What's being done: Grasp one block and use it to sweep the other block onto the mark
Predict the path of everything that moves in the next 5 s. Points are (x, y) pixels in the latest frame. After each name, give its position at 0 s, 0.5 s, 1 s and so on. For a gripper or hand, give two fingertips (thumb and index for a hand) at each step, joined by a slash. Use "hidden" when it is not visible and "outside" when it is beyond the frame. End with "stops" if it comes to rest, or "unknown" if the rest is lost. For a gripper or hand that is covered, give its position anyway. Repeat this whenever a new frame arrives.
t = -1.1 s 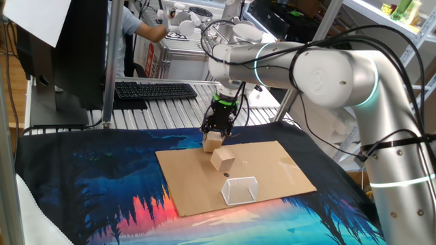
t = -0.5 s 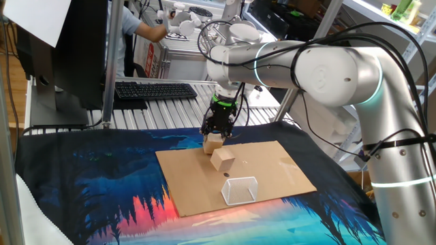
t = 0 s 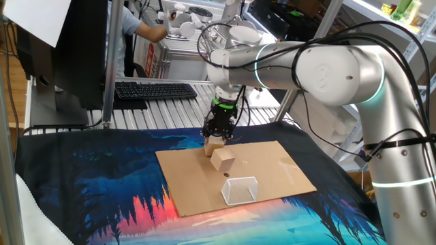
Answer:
wooden block: (214, 146) (219, 148) (218, 150) (219, 147) (222, 140) (220, 140) (217, 148) (216, 154) (216, 152) (221, 148) (229, 150)
human hand: (173, 16)/(176, 13) (175, 17)/(178, 14) (174, 18)/(178, 16) (175, 14)/(179, 11) (177, 12)/(180, 9) (176, 12)/(179, 10) (174, 16)/(177, 13) (173, 17)/(176, 14) (174, 16)/(177, 14) (177, 17)/(181, 14) (182, 19)/(186, 16)
gripper: (207, 144)/(221, 145) (212, 146)/(225, 146) (210, 150)/(224, 150) (210, 148)/(224, 149) (214, 137)/(228, 138) (213, 139)/(227, 141) (209, 145)/(223, 147) (208, 151)/(222, 153) (209, 147)/(223, 150) (212, 143)/(226, 146) (223, 147)/(236, 148)

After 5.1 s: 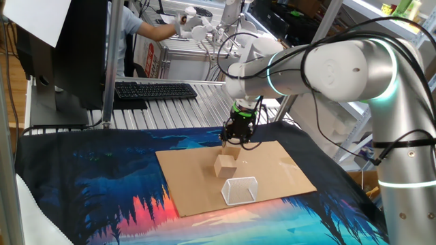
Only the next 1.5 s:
human hand: (183, 20)/(187, 17) (185, 18)/(189, 15) (188, 15)/(191, 12) (190, 12)/(193, 10)
gripper: (224, 147)/(237, 148) (223, 145)/(237, 147) (222, 142)/(243, 145) (230, 140)/(252, 142)

